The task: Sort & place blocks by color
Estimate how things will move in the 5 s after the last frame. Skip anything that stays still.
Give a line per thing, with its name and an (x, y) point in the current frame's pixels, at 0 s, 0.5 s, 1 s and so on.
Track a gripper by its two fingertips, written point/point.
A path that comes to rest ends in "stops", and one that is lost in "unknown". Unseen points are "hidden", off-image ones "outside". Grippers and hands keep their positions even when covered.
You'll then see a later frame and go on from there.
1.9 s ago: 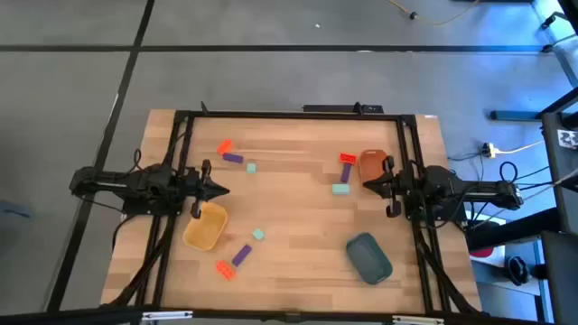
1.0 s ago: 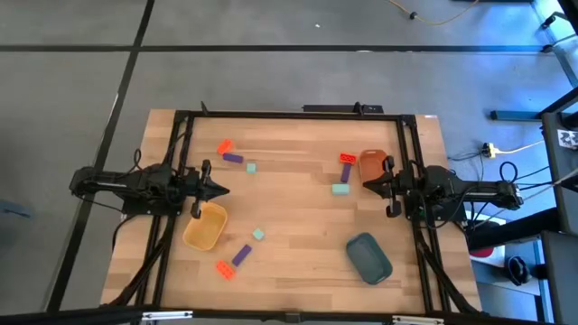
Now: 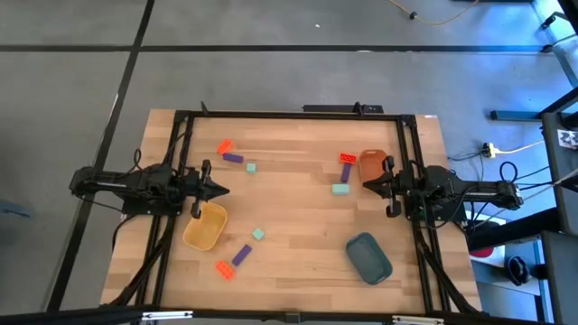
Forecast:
robot's right gripper: (363, 185)/(363, 184) (363, 185)/(363, 184) (363, 185)/(363, 184) (363, 185)/(363, 184) (363, 185)/(363, 184) (386, 164)/(386, 162) (414, 135)/(413, 134) (355, 141)/(355, 138) (346, 190)/(346, 174) (343, 200)/(340, 184) (337, 197)/(336, 183)

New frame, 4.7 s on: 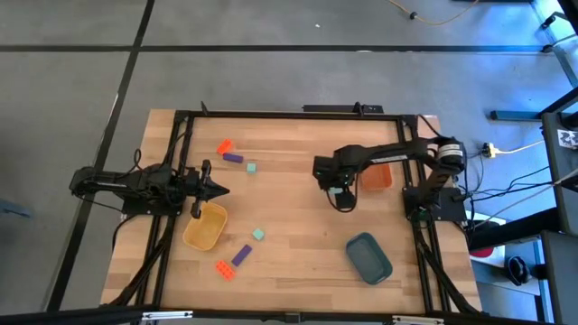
teal rectangular block: (340, 189) hidden hidden (340, 189) hidden hidden (327, 191) stops
robot's left gripper: (230, 192)/(230, 192) (230, 192)/(230, 192) (230, 192)/(230, 192) (230, 192)/(230, 192) (230, 192)/(230, 192) (230, 192)/(230, 192) (230, 190)/(230, 190) (227, 189)/(227, 189) (173, 156)/(173, 156) (240, 148)/(240, 154) (265, 151)/(267, 160)
robot's right gripper: (340, 198)/(338, 182) (336, 195)/(335, 185) (334, 194)/(334, 187) (335, 198)/(334, 185) (336, 198)/(335, 188) (329, 199)/(329, 192) (322, 191)/(321, 186) (322, 192)/(321, 186) (322, 191)/(321, 186) (320, 189)/(319, 183) (320, 188)/(319, 182)

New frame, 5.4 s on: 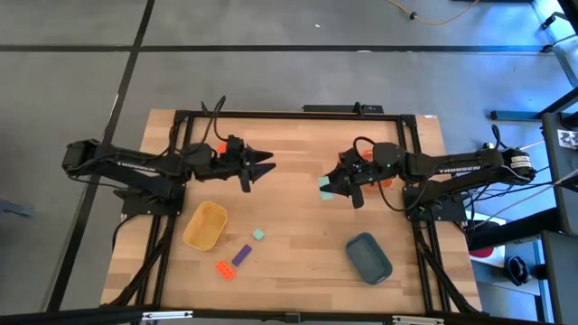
teal rectangular block: (325, 188) (322, 176) (315, 169) (310, 169) (306, 167) (300, 165) (299, 166) (291, 166) (260, 168) (236, 193) hidden
robot's left gripper: (274, 155)/(276, 164) (282, 160)/(284, 170) (307, 169)/(308, 181) (311, 169)/(311, 181) (310, 167)/(311, 178) (310, 166)/(311, 176) (309, 171)/(309, 176) (304, 173)/(304, 178) (265, 169)/(265, 175) (244, 196)/(243, 202) (211, 212)/(213, 218)
robot's right gripper: (320, 188)/(319, 182) (318, 175)/(317, 169) (309, 167)/(309, 161) (306, 169)/(305, 162) (304, 167)/(303, 160) (295, 168)/(294, 161) (295, 168)/(294, 162) (309, 172)/(309, 155) (326, 164)/(330, 148) (326, 164)/(330, 149) (331, 171)/(335, 155)

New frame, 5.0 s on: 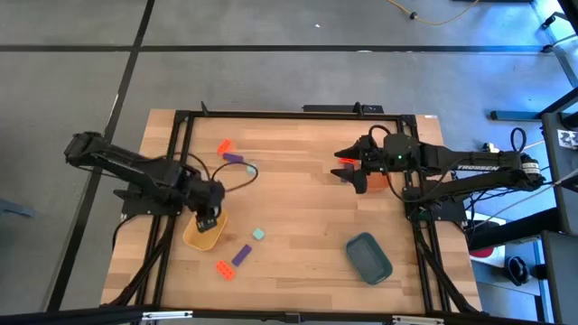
robot's left gripper: (210, 214)/(212, 220) (212, 220)/(217, 224) (212, 217)/(219, 222) (211, 216)/(218, 223) (232, 184)/(236, 191) (259, 152)/(259, 160) (259, 154)/(260, 162) (257, 149)/(260, 157) (257, 149)/(260, 157) (258, 148)/(264, 154) (256, 155)/(268, 161)

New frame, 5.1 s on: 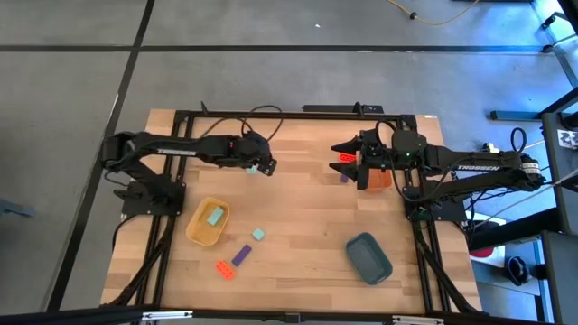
small teal cube: (251, 168) (251, 168) hidden hidden hidden hidden (262, 155) (263, 153) (263, 154) (265, 159) (264, 165)
robot's left gripper: (256, 155)/(267, 160) (250, 162)/(263, 164) (244, 166)/(257, 167) (246, 167)/(259, 168) (248, 170)/(256, 171) (255, 158)/(261, 160) (271, 158)/(271, 164) (268, 153)/(267, 158) (268, 153)/(267, 158) (269, 159)/(269, 165) (269, 160)/(269, 166)
robot's right gripper: (330, 165)/(332, 149) (330, 165)/(332, 149) (329, 165)/(332, 149) (329, 165)/(332, 148) (329, 163)/(332, 147) (329, 163)/(332, 147) (329, 162)/(331, 145) (330, 163)/(331, 143) (330, 163)/(331, 143) (330, 165)/(331, 152) (333, 168)/(333, 167)

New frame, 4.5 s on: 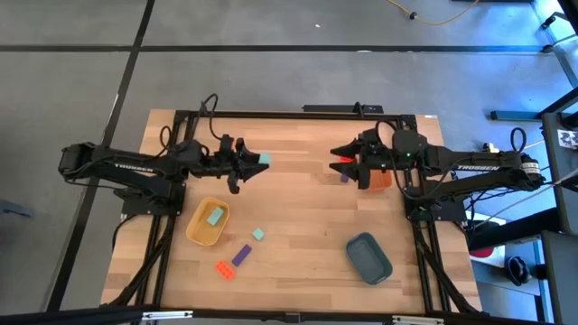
small teal cube: (265, 159) (264, 165) (264, 172) hidden hidden hidden hidden hidden (207, 229) stops
robot's left gripper: (269, 159)/(269, 165) (269, 160)/(269, 166) (271, 167)/(271, 172) (228, 218)/(231, 224) (208, 230)/(212, 235) (206, 226)/(211, 232) (205, 225)/(212, 232) (229, 209)/(234, 218) (264, 157)/(267, 170) (269, 155)/(269, 167) (269, 159)/(269, 171)
robot's right gripper: (330, 165)/(331, 152) (333, 168)/(333, 167) (344, 167)/(344, 167) (341, 170)/(341, 170) (341, 171)/(341, 171) (341, 171)/(341, 171) (341, 171)/(341, 171) (340, 169)/(340, 169) (341, 166)/(340, 165) stops

